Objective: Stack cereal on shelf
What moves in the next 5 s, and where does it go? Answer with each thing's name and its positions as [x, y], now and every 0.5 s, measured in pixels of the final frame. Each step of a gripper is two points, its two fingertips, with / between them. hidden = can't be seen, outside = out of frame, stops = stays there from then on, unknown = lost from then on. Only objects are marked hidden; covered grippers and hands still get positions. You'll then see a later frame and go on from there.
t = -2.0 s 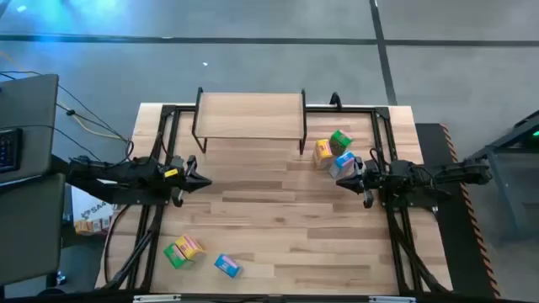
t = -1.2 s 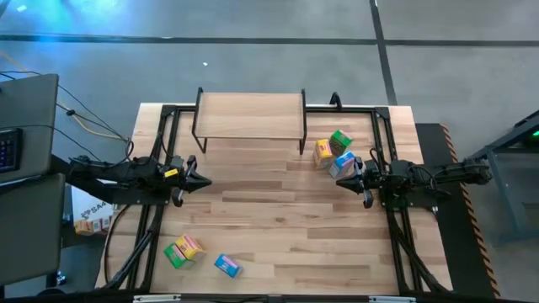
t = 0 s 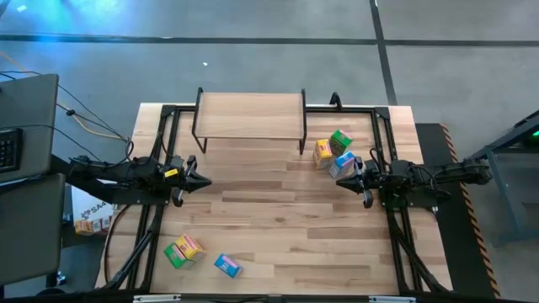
green cereal box: [339, 142] [339, 142] [339, 142] [339, 142] [339, 142] [339, 142] [339, 142] [330, 134] [315, 121] [300, 108] [293, 103]
robot's right gripper: [336, 183]/[336, 183] [339, 164]/[339, 164] [366, 122]/[366, 122] [348, 123]/[355, 120] [338, 138]/[353, 132] [338, 144]/[350, 134] [337, 145]/[345, 138] [350, 127]/[354, 123] [314, 92]/[318, 88] [300, 104]/[303, 98] [298, 106]/[301, 100]

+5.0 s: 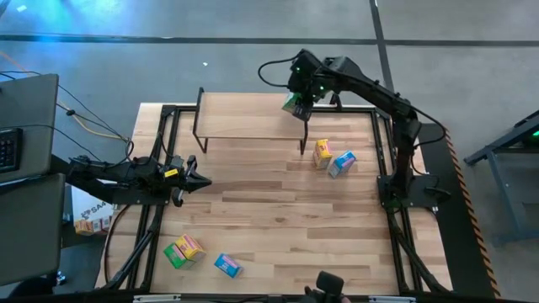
robot's right gripper: [298, 106]/[301, 100] [294, 106]/[299, 94] [296, 101]/[302, 90] [305, 96]/[311, 86] [297, 122]/[298, 122] [299, 108]/[299, 108] [296, 110]/[296, 110] [297, 108]/[297, 108] [292, 108]/[292, 108] [292, 108]/[292, 108] [286, 108]/[286, 108]

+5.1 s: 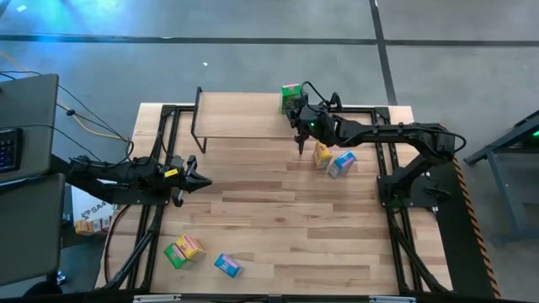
robot's right gripper: [285, 109]/[285, 109] [283, 105]/[283, 105] [280, 112]/[280, 112] [293, 113]/[293, 113] [291, 116]/[291, 116] [289, 113]/[289, 113] [286, 108]/[286, 108] [284, 120]/[284, 120] [314, 153]/[317, 150] [314, 167]/[315, 161] [312, 168]/[312, 161]

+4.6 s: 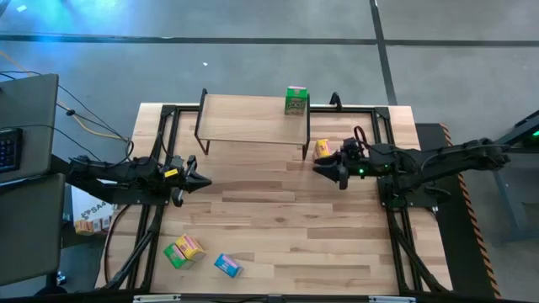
robot's left gripper: [211, 183]/[211, 183] [211, 181]/[211, 181] [200, 153]/[198, 155] [214, 160]/[206, 174] [217, 213]/[207, 229] [188, 251]/[176, 267] [181, 252]/[168, 267] [182, 251]/[169, 265] [183, 250]/[170, 264] [184, 248]/[172, 262] [178, 252]/[166, 266]

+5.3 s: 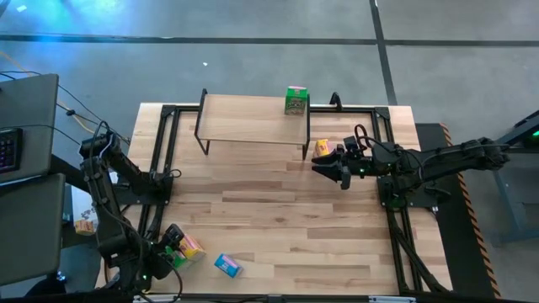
green cereal box: [178, 257] [178, 257] [177, 257] [177, 257] [177, 257] [177, 257] [177, 257] [176, 257] [176, 257] [175, 258] [164, 275]
robot's left gripper: [180, 251]/[168, 265] [181, 253]/[169, 267] [177, 252]/[165, 266] [178, 251]/[166, 265] [178, 252]/[167, 266] [177, 253]/[165, 267] [178, 252]/[167, 266] [177, 252]/[166, 266] [176, 257]/[164, 271] [180, 254]/[169, 269] [171, 265]/[165, 274]

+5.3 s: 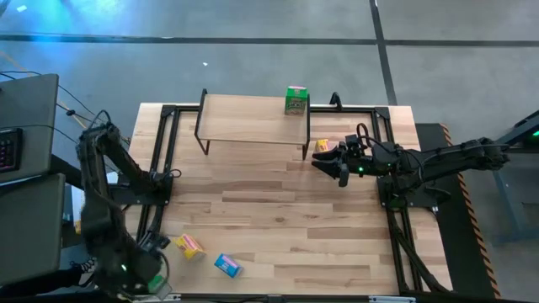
green cereal box: [157, 286] [210, 198] [257, 139] [280, 129] stops
robot's left gripper: [155, 276]/[148, 285] [198, 183]/[197, 194] [257, 123]/[259, 132] [279, 125]/[280, 133] [277, 121]/[278, 129] [282, 119]/[283, 129] [285, 115]/[286, 127] [286, 108]/[288, 121] [263, 115]/[264, 116] [266, 130]/[266, 130] [271, 130]/[271, 130]
robot's right gripper: [312, 162]/[312, 156] [312, 161]/[313, 155] [317, 150]/[317, 141] [310, 133]/[316, 124] [302, 127]/[309, 119] [299, 121]/[305, 113] [302, 116]/[303, 115] [302, 116]/[302, 116] [313, 115]/[313, 115] [311, 119]/[311, 119] [311, 119]/[311, 119]

